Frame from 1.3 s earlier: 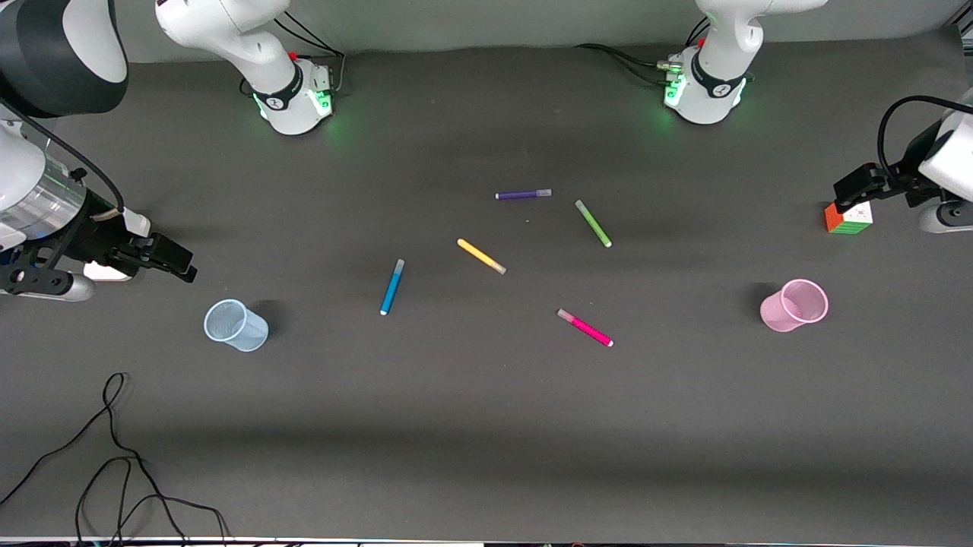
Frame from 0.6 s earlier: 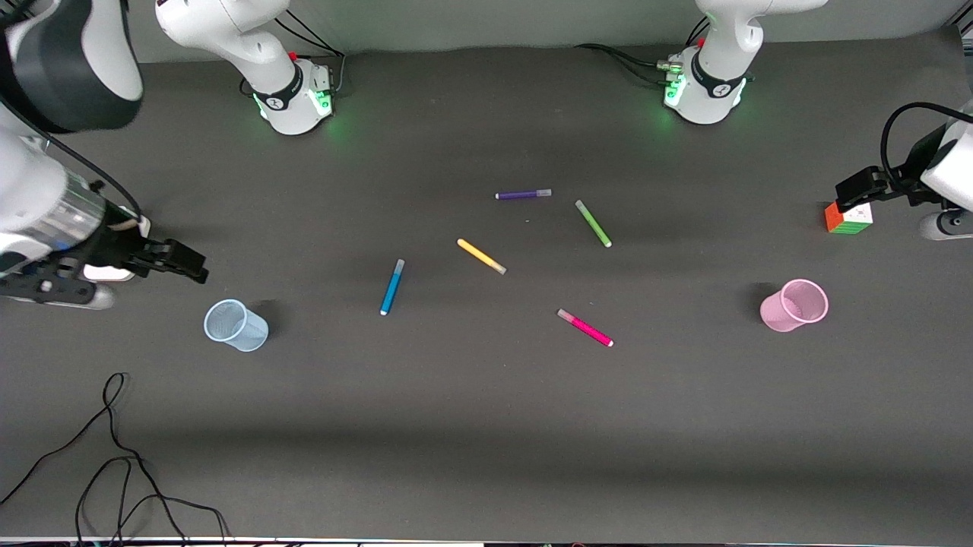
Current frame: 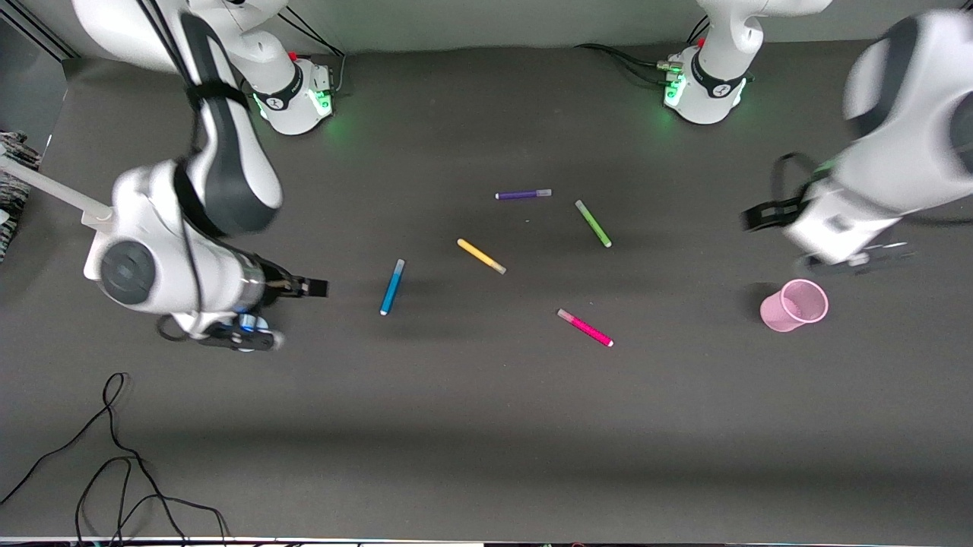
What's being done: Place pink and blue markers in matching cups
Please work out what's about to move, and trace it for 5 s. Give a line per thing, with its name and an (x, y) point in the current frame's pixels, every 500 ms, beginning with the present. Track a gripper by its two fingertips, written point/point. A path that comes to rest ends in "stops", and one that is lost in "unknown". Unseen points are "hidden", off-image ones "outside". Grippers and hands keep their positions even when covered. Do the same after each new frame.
blue marker: (392, 287) (392, 287) (392, 287) (392, 287) (389, 292) (358, 307) (257, 336) (206, 344) (198, 338) (206, 333) (218, 328)
pink marker: (585, 328) (585, 328) (585, 328) (585, 328) hidden hidden hidden (730, 291) (811, 278) (816, 279) (801, 284)
robot's left gripper: (754, 226)/(814, 218) (625, 279)/(671, 261) (574, 318)/(607, 290) (560, 336)/(588, 307) (557, 328)/(573, 308) (563, 321)/(567, 316) (600, 310)/(605, 304) (717, 273)/(723, 267) (813, 254)/(818, 250) (815, 265)/(818, 260) (797, 269)/(799, 264)
robot's right gripper: (277, 286)/(323, 289) (347, 289)/(386, 295) (374, 283)/(406, 289) (379, 293)/(397, 297) (382, 298)/(390, 299) (359, 318)/(366, 320) (238, 347)/(247, 350) (189, 351)/(197, 354) (180, 345)/(188, 348) (187, 334)/(205, 339) (167, 327)/(210, 338)

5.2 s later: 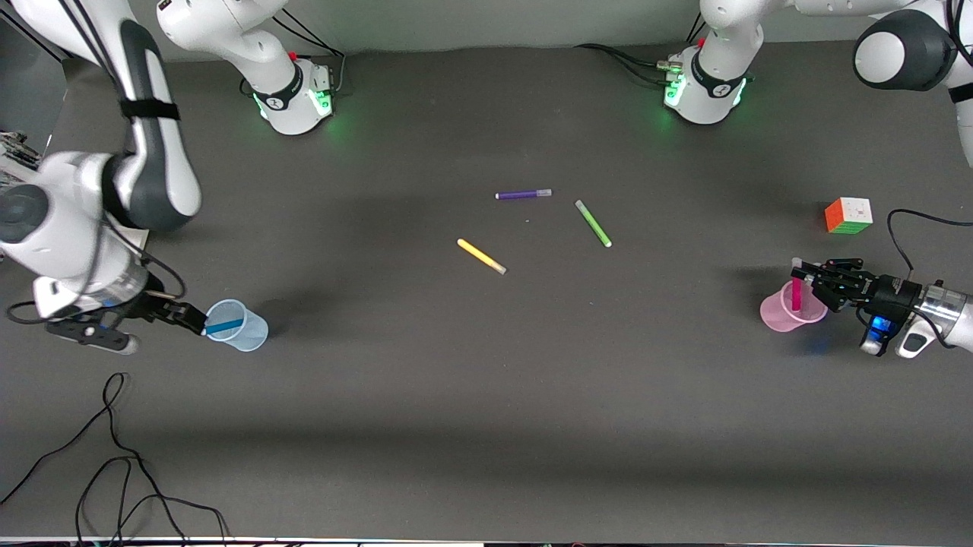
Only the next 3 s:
robot's left gripper: (794, 270)/(797, 265) (794, 285)/(805, 264) (832, 283)/(873, 263) (815, 225)/(876, 210) (823, 211)/(884, 196) (830, 220)/(893, 207) (843, 219)/(907, 208)
robot's right gripper: (156, 319)/(201, 331) (101, 285)/(153, 295) (97, 272)/(150, 280) (96, 259)/(147, 266) (94, 251)/(145, 258) (80, 224)/(133, 229) (95, 227)/(150, 231)

